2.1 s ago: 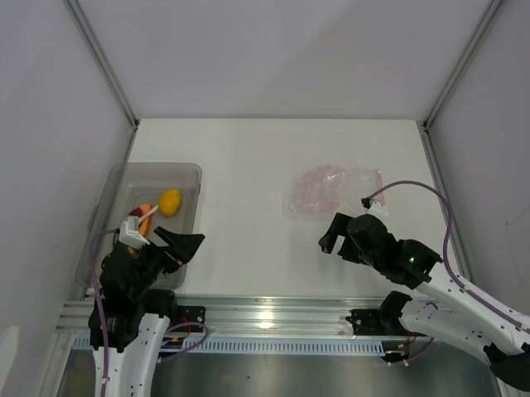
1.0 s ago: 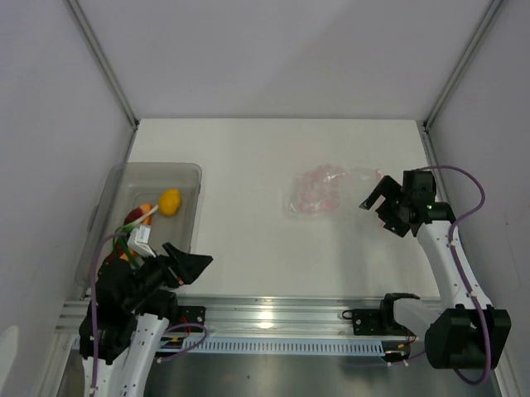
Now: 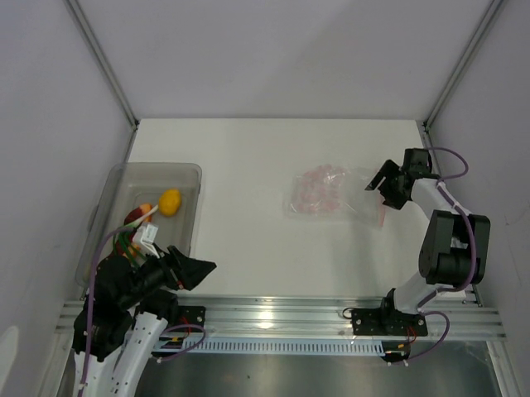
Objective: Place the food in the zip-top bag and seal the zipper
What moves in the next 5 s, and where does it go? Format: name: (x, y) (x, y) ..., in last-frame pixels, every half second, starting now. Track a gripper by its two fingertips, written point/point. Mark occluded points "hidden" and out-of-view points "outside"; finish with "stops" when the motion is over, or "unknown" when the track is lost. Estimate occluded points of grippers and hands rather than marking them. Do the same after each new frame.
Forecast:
clear zip-top bag with pink dots: (334, 194) (329, 190) (321, 186) (286, 189) (241, 232) (214, 265) (210, 269) (209, 272) (214, 275) (223, 277) (225, 277)
robot's left gripper: (197, 260)/(214, 263) (197, 260)/(216, 262) (194, 256)/(213, 258) (192, 243)/(213, 240) (193, 240)/(212, 234) (200, 235)/(217, 227) (209, 240)/(222, 233) (217, 240)/(217, 239) (216, 243)/(216, 243) (218, 251)/(218, 251) (220, 250)/(220, 250)
robot's right gripper: (367, 189)/(383, 202) (363, 190)/(369, 195) (362, 187)/(362, 187) (310, 169)/(310, 169) (262, 215)/(262, 215) (234, 251)/(234, 251) (226, 257)/(226, 257) (224, 261)/(224, 261) (228, 264)/(253, 236) (236, 239)/(261, 219) (236, 251)/(253, 233)

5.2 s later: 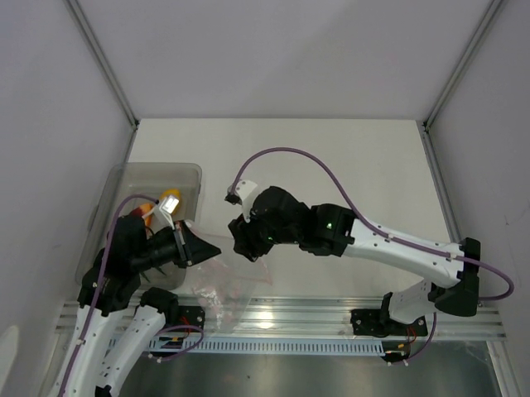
clear zip-top bag with pink dots: (225, 277) (243, 255) (277, 235) (291, 228) (303, 223) (301, 231) (302, 233) (304, 235) (304, 236) (308, 234) (310, 233)
robot's left gripper: (220, 250)/(220, 250) (234, 239)/(234, 239) (261, 240)/(261, 240) (264, 234)/(265, 234) (271, 233)/(273, 232) (214, 233)/(236, 234) (158, 249)/(188, 239) (149, 231)/(172, 210) (140, 227)/(155, 202) (138, 209)/(153, 189) (138, 217)/(155, 199)
robot's right gripper: (236, 248)/(246, 236) (268, 210)/(268, 210) (306, 207)/(306, 207) (318, 207)/(318, 207) (330, 213)/(330, 213) (302, 223)/(302, 223) (302, 228)/(302, 228) (304, 232)/(304, 232) (304, 233)/(304, 233) (308, 231)/(308, 231) (309, 232)/(309, 232)

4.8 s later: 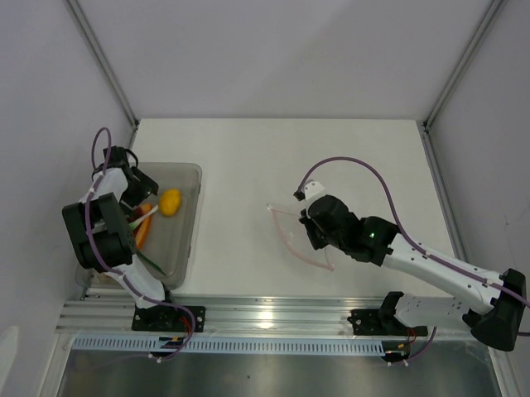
orange and dark red meat slab: (126, 240) (126, 240) (126, 240) (128, 239) (128, 239) (128, 239) (129, 239) (131, 240) (133, 228) (141, 203) (150, 179)
green onion: (136, 240) (136, 240) (136, 240) (137, 240) (138, 239) (138, 239) (139, 239) (142, 238) (144, 233) (143, 233) (141, 237)
robot's left gripper: (138, 215)/(154, 196) (139, 217)/(152, 203) (141, 215)/(148, 208) (141, 208)/(146, 203) (132, 191)/(139, 184) (138, 215)/(154, 198) (138, 218)/(154, 203) (145, 211)/(145, 211) (138, 196)/(138, 196) (141, 168)/(141, 168) (150, 149)/(150, 149)

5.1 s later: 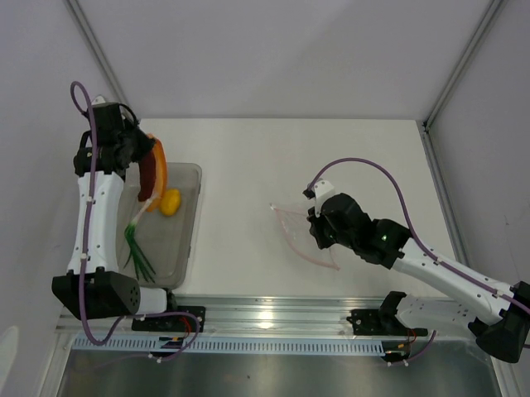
clear zip-top bag with pink dots: (313, 233) (309, 229) (305, 224) (295, 224) (285, 227) (279, 227) (274, 226) (265, 227) (255, 224) (256, 221) (266, 220)
orange and dark red meat slab: (152, 173) (173, 163) (195, 155) (204, 161) (213, 170) (219, 177) (223, 182) (231, 188) (241, 204) (256, 219) (264, 230)
green onion: (140, 238) (145, 239) (150, 240) stops
robot's left gripper: (153, 143)/(153, 143) (170, 137)/(170, 137) (189, 130)/(189, 130) (204, 139)/(204, 139) (197, 156)/(197, 156) (201, 157)/(201, 157) (207, 163)/(207, 163) (215, 168)/(215, 168) (233, 191)/(233, 191) (254, 203)/(254, 203) (248, 206)/(260, 206)
robot's right gripper: (311, 230)/(311, 230) (310, 232)/(310, 232) (302, 222)/(302, 222) (290, 221)/(290, 221) (276, 223)/(276, 223) (270, 223)/(270, 223) (264, 221)/(264, 221) (259, 219)/(259, 219) (259, 215)/(259, 215) (260, 210)/(260, 210) (267, 208)/(267, 208)

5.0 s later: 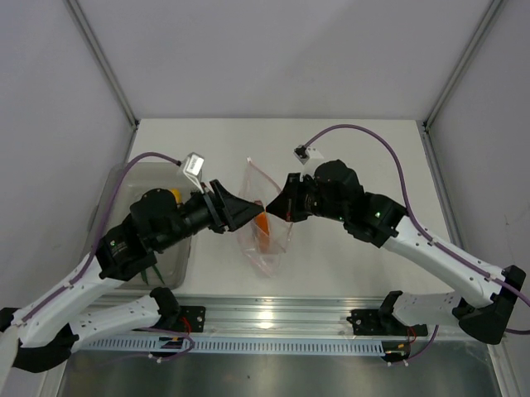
clear zip-top bag with pink dots: (265, 220) (271, 219) (272, 221) (273, 228) (278, 224) (283, 209) (286, 215) (286, 230) (278, 226) (276, 219) (285, 223)
orange and dark red meat slab: (261, 228) (275, 238) (276, 240) (272, 247) (273, 246) (274, 227) (286, 232) (295, 249) (282, 239) (277, 229) (286, 234)
robot's left gripper: (250, 207)/(262, 207) (242, 203)/(257, 201) (249, 208)/(259, 207) (242, 204)/(252, 203) (252, 210)/(259, 209) (287, 179)/(287, 179) (274, 224)/(274, 224) (262, 226)/(262, 226) (231, 222)/(249, 222) (171, 226)/(197, 211) (158, 229)/(175, 203)
robot's right gripper: (267, 208)/(267, 208) (269, 209)/(269, 209) (271, 209)/(271, 209) (274, 214)/(274, 214) (274, 215)/(274, 215) (294, 201)/(294, 201) (298, 220)/(298, 220) (286, 226)/(286, 226) (271, 205)/(271, 205) (278, 204)/(278, 204) (292, 208)/(292, 208)

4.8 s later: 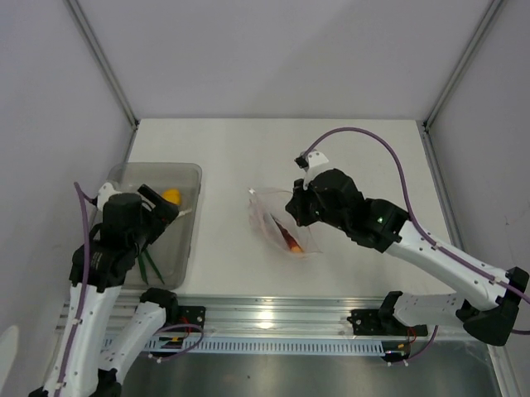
clear zip-top bag with pink dots: (282, 222) (289, 225) (295, 227) (298, 229) (298, 229) (298, 228) (294, 222) (288, 216) (287, 214) (288, 212) (290, 210)
orange and dark red meat slab: (284, 232) (289, 235) (292, 237) (294, 238) (295, 238) (295, 237) (292, 232) (286, 227) (286, 225) (289, 228) (292, 232)
green onion: (152, 240) (152, 240) (152, 240) (152, 240) (148, 239) (148, 225) (191, 200) (232, 206) (272, 218) (281, 224) (288, 229)
robot's left gripper: (153, 230)/(175, 206) (159, 239)/(166, 213) (158, 240)/(158, 217) (155, 239)/(154, 218) (154, 233)/(154, 228) (152, 217)/(152, 217) (189, 189)/(189, 189) (234, 200)/(234, 200) (273, 209)/(273, 209) (280, 210)/(280, 210) (290, 222)/(290, 222)
robot's right gripper: (287, 206)/(287, 206) (297, 211)/(297, 211) (305, 212)/(305, 212) (312, 212)/(312, 212) (311, 213)/(311, 213) (311, 213)/(311, 213) (305, 205)/(305, 205) (297, 201)/(297, 201) (290, 199)/(290, 199) (289, 198)/(289, 198) (293, 196)/(293, 196)

